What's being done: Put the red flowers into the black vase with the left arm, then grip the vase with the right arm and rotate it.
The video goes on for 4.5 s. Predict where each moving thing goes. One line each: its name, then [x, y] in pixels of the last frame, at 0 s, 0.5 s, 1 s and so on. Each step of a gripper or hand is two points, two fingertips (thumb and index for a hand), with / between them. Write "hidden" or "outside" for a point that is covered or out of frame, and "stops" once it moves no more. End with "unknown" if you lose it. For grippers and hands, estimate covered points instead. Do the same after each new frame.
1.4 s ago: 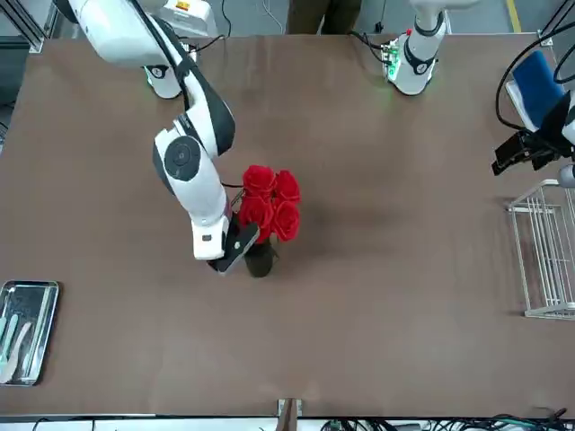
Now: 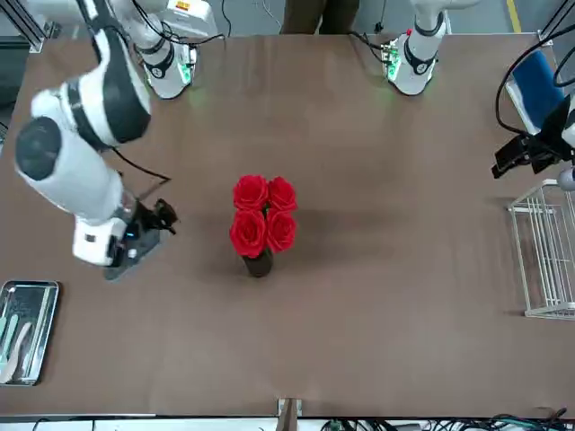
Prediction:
left gripper: [174, 233]/[177, 219] [100, 217]/[101, 202] [52, 191]/[56, 182] [61, 193]/[65, 184] [67, 199]/[70, 189] [71, 203]/[74, 193] [73, 203]/[75, 193] [77, 203]/[80, 193] [80, 203]/[83, 193] [83, 202]/[85, 192]
human hand: outside outside outside outside outside [281, 5]/[276, 12] [293, 17]/[286, 28] [296, 21]/[288, 33] [294, 18]/[286, 29] [290, 13]/[283, 24]

